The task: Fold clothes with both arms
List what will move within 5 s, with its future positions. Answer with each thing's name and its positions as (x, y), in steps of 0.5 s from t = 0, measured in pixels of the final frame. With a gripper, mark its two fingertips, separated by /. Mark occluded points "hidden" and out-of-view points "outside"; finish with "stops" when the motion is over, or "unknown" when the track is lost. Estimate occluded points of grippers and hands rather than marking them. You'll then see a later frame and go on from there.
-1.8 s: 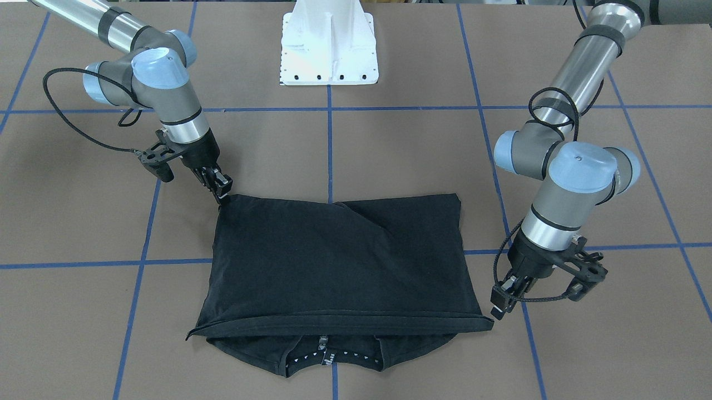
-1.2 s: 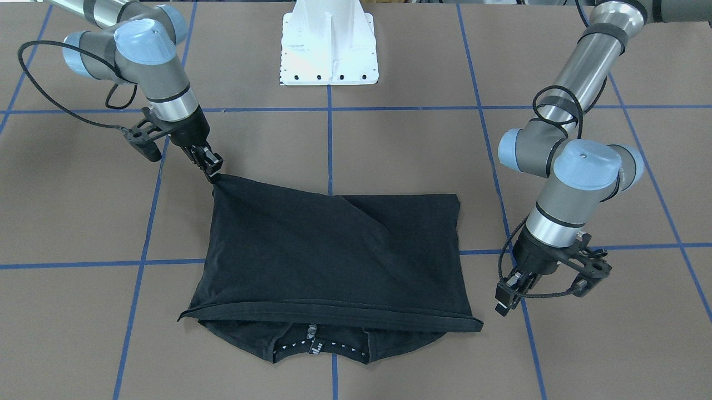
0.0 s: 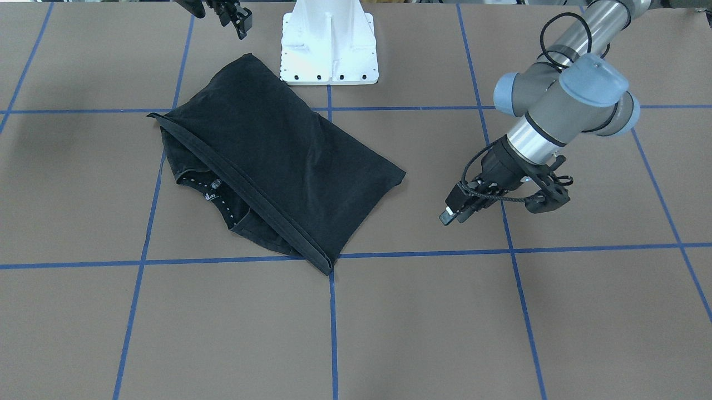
black T-shirt: (278, 164) (278, 164) (278, 164) (278, 164) (278, 164) (278, 164) (283, 171) (307, 203) (325, 227) (330, 237) (332, 240)
robot's left gripper: (455, 219)/(442, 221) (420, 179)/(402, 183) (405, 163)/(387, 167) (403, 164)/(386, 168) (403, 167)/(388, 171) (394, 169)/(394, 169) (396, 171)/(396, 171) (432, 227)/(432, 227) (421, 307)/(421, 307) (415, 335)/(403, 335) (441, 296)/(403, 295)
robot's right gripper: (243, 37)/(227, 26) (247, 46)/(223, 28) (250, 55)/(227, 39) (249, 57)/(225, 41) (247, 57)/(222, 39) (242, 58)/(218, 40) (240, 59)/(215, 40) (241, 58)/(216, 40) (241, 59)/(216, 41) (244, 61)/(219, 45) (266, 83)/(241, 68)

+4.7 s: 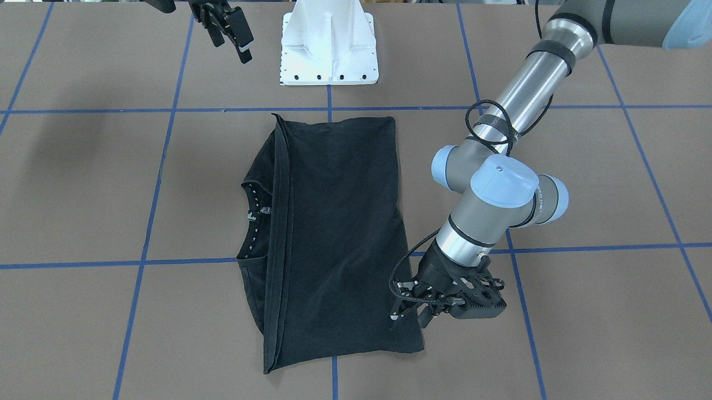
robot's left gripper: (419, 325)/(393, 326) (449, 286)/(412, 285) (454, 281)/(418, 280) (456, 277)/(421, 276) (462, 269)/(427, 267) stops
robot's right gripper: (247, 63)/(222, 48) (280, 99)/(254, 82) (290, 109)/(258, 104) (280, 124)/(260, 128) (300, 136)/(280, 135) (293, 130)/(273, 130) (282, 124)/(267, 124) (283, 123)/(269, 123) (279, 124)/(274, 124) (276, 123)/(276, 123) (273, 118)/(272, 118)

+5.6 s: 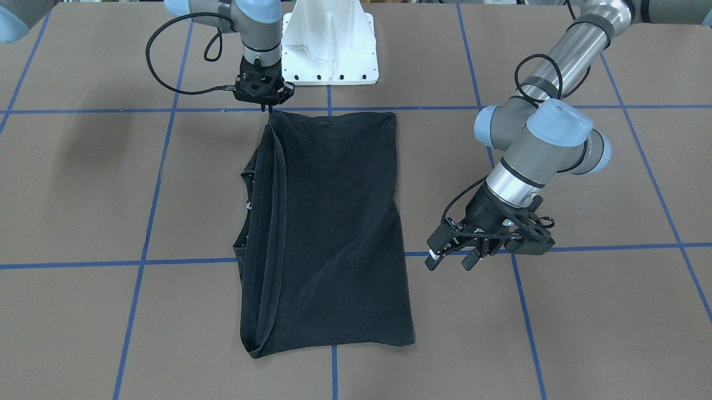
robot's left gripper: (463, 268)/(430, 268) (464, 268)/(430, 268) (464, 269)/(430, 268) (464, 269)/(430, 268) (464, 269)/(430, 268) (464, 269)/(431, 268) (464, 269)/(431, 268) (464, 269)/(431, 268) (466, 269)/(432, 268) (467, 268)/(434, 268) (469, 241)/(441, 242)
robot's right gripper: (270, 110)/(265, 109) (279, 110)/(261, 104) (286, 130)/(272, 120) (289, 138)/(274, 127) (288, 136)/(272, 124) (287, 135)/(270, 122) (287, 134)/(270, 122) (285, 135)/(271, 124) (282, 134)/(277, 130) (281, 132)/(280, 131) (281, 126)/(280, 125)

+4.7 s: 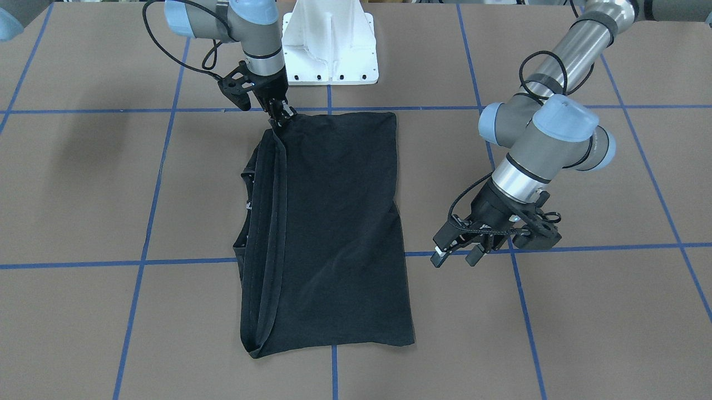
black T-shirt: (326, 233) (326, 233) (326, 233) (326, 233) (326, 233) (326, 233) (326, 233) (326, 233) (326, 233) (324, 207) (322, 181)
robot's left gripper: (468, 264)/(435, 264) (459, 225)/(434, 226) (432, 168)/(413, 167) (407, 131)/(391, 133) (401, 117)/(385, 120) (399, 116)/(384, 119) (396, 115)/(382, 117) (393, 116)/(383, 118) (388, 119)/(388, 119) (387, 98)/(387, 98) (379, 52)/(379, 52)
robot's right gripper: (281, 131)/(279, 129) (281, 124)/(279, 123) (278, 123)/(277, 122) (278, 122)/(277, 121) (277, 123)/(276, 122) (277, 123)/(275, 122) (277, 123)/(275, 122) (276, 123)/(275, 122) (276, 123)/(275, 122) (276, 119)/(275, 118) (265, 82)/(264, 81)

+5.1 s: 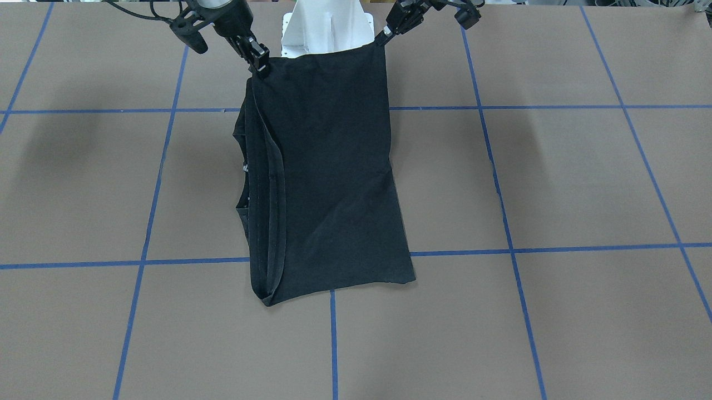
black T-shirt: (322, 177) (322, 196) (322, 214) (322, 229) (322, 236) stops
robot's left gripper: (377, 47)/(377, 46) (380, 84)/(380, 84) (386, 149)/(386, 149) (397, 202)/(396, 202) (434, 278)/(422, 283) (452, 284)/(429, 293) (462, 281)/(434, 284) (501, 283)/(472, 284) (506, 282)/(477, 283) (505, 282)/(477, 283) (515, 285)/(487, 286)
robot's right gripper: (264, 78)/(263, 77) (258, 110)/(256, 109) (262, 159)/(260, 157) (268, 205)/(266, 203) (284, 294)/(270, 282) (281, 331)/(248, 302) (293, 279)/(259, 257) (311, 234)/(302, 229) (301, 256)/(301, 256) (277, 298)/(277, 298) (249, 339)/(249, 339)

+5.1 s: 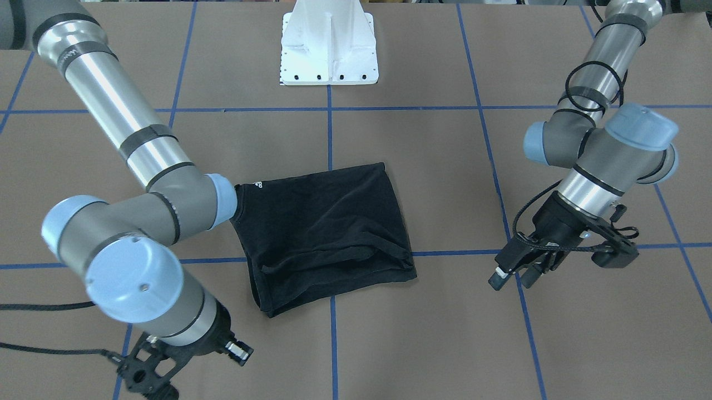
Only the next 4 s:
robot's left gripper: (522, 285)/(493, 286) (598, 273)/(563, 267) (708, 257)/(663, 244) outside outside outside outside outside outside
robot's right gripper: (235, 347)/(235, 347) (106, 370)/(106, 370) outside outside outside outside outside outside outside

